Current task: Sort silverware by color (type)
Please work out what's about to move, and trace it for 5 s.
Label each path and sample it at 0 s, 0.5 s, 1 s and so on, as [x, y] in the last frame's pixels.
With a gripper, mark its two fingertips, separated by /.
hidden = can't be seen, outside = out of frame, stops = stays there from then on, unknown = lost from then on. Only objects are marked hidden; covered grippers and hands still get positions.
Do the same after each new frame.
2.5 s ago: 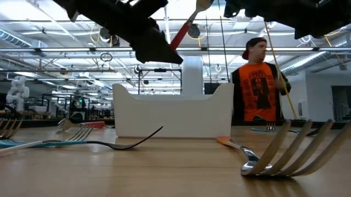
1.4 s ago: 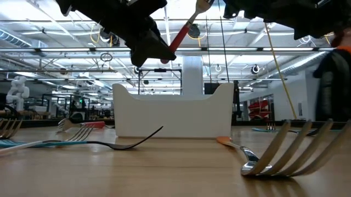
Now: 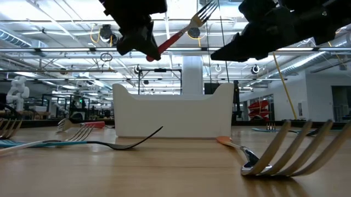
red-handled fork: [183, 32] [180, 49] [180, 71] [180, 76] [180, 89] [180, 92] hidden hidden hidden hidden hidden
robot's left gripper: [161, 58]/[160, 59] [160, 71]/[160, 72] [162, 86]/[161, 88] [159, 80]/[158, 82] [156, 95]/[155, 96] [155, 96]/[154, 97] [157, 94]/[155, 100] [172, 72]/[171, 77] [158, 56]/[157, 55] [142, 49]/[140, 48] [90, 80]/[93, 83]
robot's right gripper: [216, 57]/[213, 59] [229, 62]/[225, 64] [240, 63]/[234, 64] [244, 69]/[238, 70] [253, 70]/[245, 71] [253, 70]/[245, 71] [253, 70]/[245, 71] [252, 69]/[245, 70] [256, 54]/[248, 55] [261, 59]/[253, 59] [251, 56]/[245, 57]

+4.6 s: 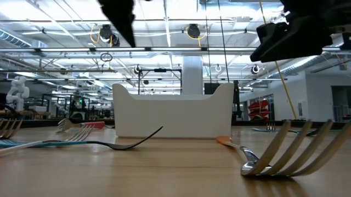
red-handled fork: [81, 125] [81, 125] [81, 125] [81, 125] [81, 125] [83, 124] [89, 114] [104, 90] [122, 51] [145, 25] [170, 12]
robot's left gripper: [132, 49]/[131, 48] [84, 88]/[88, 91] [91, 104]/[100, 105] [88, 120]/[97, 124] [93, 129]/[98, 131] [98, 128]/[99, 128] [103, 123]/[104, 124] [122, 95]/[123, 96] [145, 40]/[146, 40] [167, 9]/[168, 9] outside
robot's right gripper: [258, 57]/[251, 58] [251, 56]/[245, 58] [248, 55]/[244, 58] [244, 64]/[240, 66] [244, 64]/[239, 66] [243, 65]/[239, 67] [239, 58]/[235, 61] [236, 50]/[232, 54] [234, 42]/[230, 48] [217, 40]/[214, 46] [215, 39]/[213, 45]

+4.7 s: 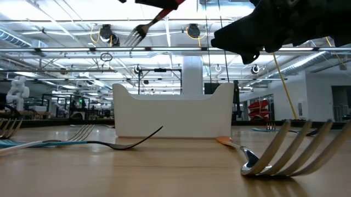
red-handled fork: [156, 20] [179, 8] [193, 0] [209, 0] [211, 0] [215, 1] [220, 7] [222, 18] [222, 29] [223, 31] [224, 33]
robot's left gripper: [177, 7]/[178, 6] outside outside outside outside outside outside outside [192, 6]/[195, 5] outside outside
robot's right gripper: [215, 38]/[212, 45] [215, 39]/[213, 46] [213, 27]/[211, 35] [210, 23]/[207, 37] [208, 14]/[205, 24] [207, 23]/[206, 24] [215, 41]/[215, 41] [230, 51]/[230, 51] [232, 58]/[232, 58] [232, 61]/[232, 61] [233, 65]/[233, 65]

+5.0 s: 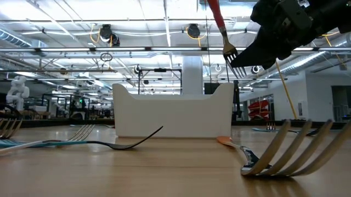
red-handled fork: [224, 33] [223, 34] [223, 34] [223, 34] [223, 35] [221, 26] [210, 31] [198, 36] [192, 48] [183, 69] [180, 87]
robot's left gripper: outside outside outside outside outside outside outside [186, 9]/[187, 9] [173, 27]/[174, 26] [162, 49]/[164, 48] [163, 69]/[165, 67]
robot's right gripper: [233, 65]/[233, 65] [233, 66]/[233, 66] [233, 66]/[233, 66] [232, 66]/[232, 66] [232, 66]/[232, 67] [244, 71]/[244, 74] [256, 75]/[255, 78] [263, 73]/[261, 77] [266, 70]/[263, 74] [261, 69]/[259, 72] [261, 69]/[259, 72]

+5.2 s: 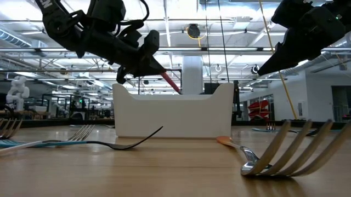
robot's left gripper: [163, 72]/[165, 70] [162, 73]/[164, 71] [161, 73]/[164, 71] [178, 81]/[181, 80] [175, 85]/[186, 82] [154, 67]/[163, 65] [122, 75]/[129, 73] [65, 79]/[71, 74] outside outside outside

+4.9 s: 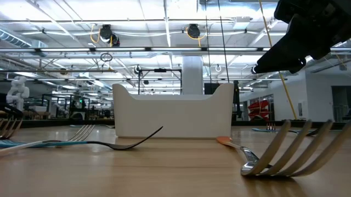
red-handled fork: hidden hidden hidden hidden [84, 22] [177, 4] [229, 2] [235, 7] [239, 11] [239, 17] [244, 21]
robot's left gripper: outside outside outside [4, 53]/[4, 51] [108, 22]/[110, 20] outside outside outside outside [241, 0]/outside outside
robot's right gripper: [258, 63]/[256, 70] [259, 62]/[257, 69] [259, 62]/[257, 69] [259, 62]/[257, 69] [251, 52]/[248, 59] [234, 44]/[232, 50] [240, 34]/[236, 46] [235, 33]/[235, 47] [229, 36]/[230, 47] [232, 50]/[232, 51] [240, 49]/[240, 49]

